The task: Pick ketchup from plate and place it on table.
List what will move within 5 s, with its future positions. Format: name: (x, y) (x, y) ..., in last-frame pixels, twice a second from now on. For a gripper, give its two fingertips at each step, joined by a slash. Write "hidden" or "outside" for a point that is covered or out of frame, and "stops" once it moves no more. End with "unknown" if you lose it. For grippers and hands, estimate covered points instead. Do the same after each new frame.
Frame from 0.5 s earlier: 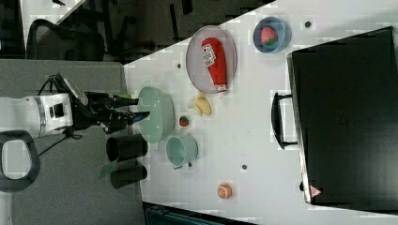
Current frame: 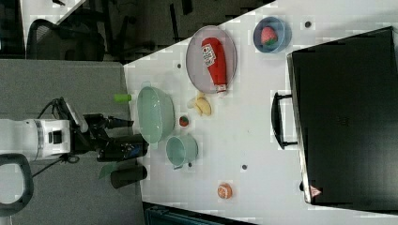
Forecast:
red ketchup bottle: (215, 63) (215, 63) (215, 63) (215, 63) (215, 63) (215, 63) (215, 63) (215, 59) (207, 63) (209, 83) (211, 104)
black two-finger gripper: (134, 123)/(147, 147) (152, 111)/(166, 130) (170, 99)/(184, 112) (188, 87)/(203, 95) (196, 78)/(212, 84) (203, 69)/(220, 74) (211, 59)/(228, 64) (214, 57)/(226, 60) (207, 63)/(218, 67) (209, 84)/(221, 88) (211, 105)/(223, 110)

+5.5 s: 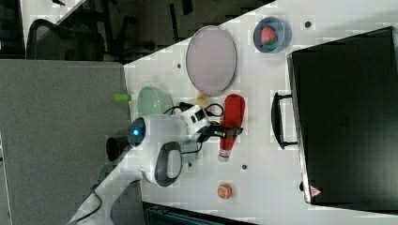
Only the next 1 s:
black two-finger gripper: (229, 125)/(243, 131) (223, 121)/(239, 127) (218, 117)/(236, 124)

